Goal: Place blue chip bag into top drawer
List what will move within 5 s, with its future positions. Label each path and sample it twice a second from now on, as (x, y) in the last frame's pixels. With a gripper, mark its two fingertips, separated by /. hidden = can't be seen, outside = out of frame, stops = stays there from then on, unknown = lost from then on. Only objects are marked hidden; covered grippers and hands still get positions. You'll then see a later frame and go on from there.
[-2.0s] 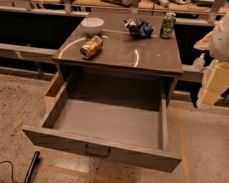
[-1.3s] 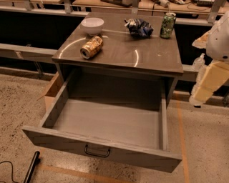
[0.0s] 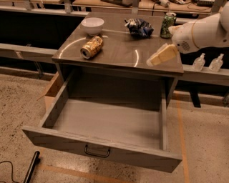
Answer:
blue chip bag: (139, 28) (139, 28) (139, 28) (139, 28) (139, 28) (139, 28) (139, 28) (139, 28) (138, 28) (137, 27) (134, 28)
white robot gripper with yellow fingers: (148, 63)/(169, 29) (144, 59)/(165, 30) (140, 56)/(163, 30) (133, 52)/(159, 29) (127, 49)/(154, 27) (124, 45)/(151, 24) (123, 41)/(151, 21) (122, 38)/(150, 18) (123, 35)/(145, 18) (127, 30)/(139, 21) (131, 28)/(136, 23)

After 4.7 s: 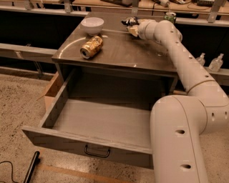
blue chip bag: (136, 27) (133, 29) (131, 34) (130, 40) (129, 40) (123, 50) (117, 59) (113, 68) (111, 80) (109, 93) (106, 103)
white robot gripper with yellow fingers: (128, 29)/(136, 21) (132, 28)/(136, 24) (132, 33)/(135, 29) (131, 38)/(134, 34) (130, 39)/(133, 35) (125, 49)/(129, 44) (121, 59)/(125, 54) (117, 69)/(122, 63) (114, 80)/(119, 74) (112, 91)/(116, 85) (107, 100)/(111, 95)

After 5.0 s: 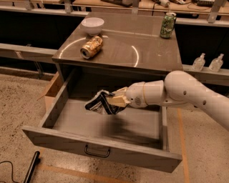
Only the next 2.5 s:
blue chip bag: (106, 103) (103, 107) (108, 111) (116, 113) (123, 116) (121, 124)
white robot gripper with yellow fingers: (107, 100)/(111, 95) (104, 104)/(108, 98) (109, 102)/(113, 97) (117, 98)/(121, 92) (126, 94)/(130, 88) (141, 88)/(144, 85)

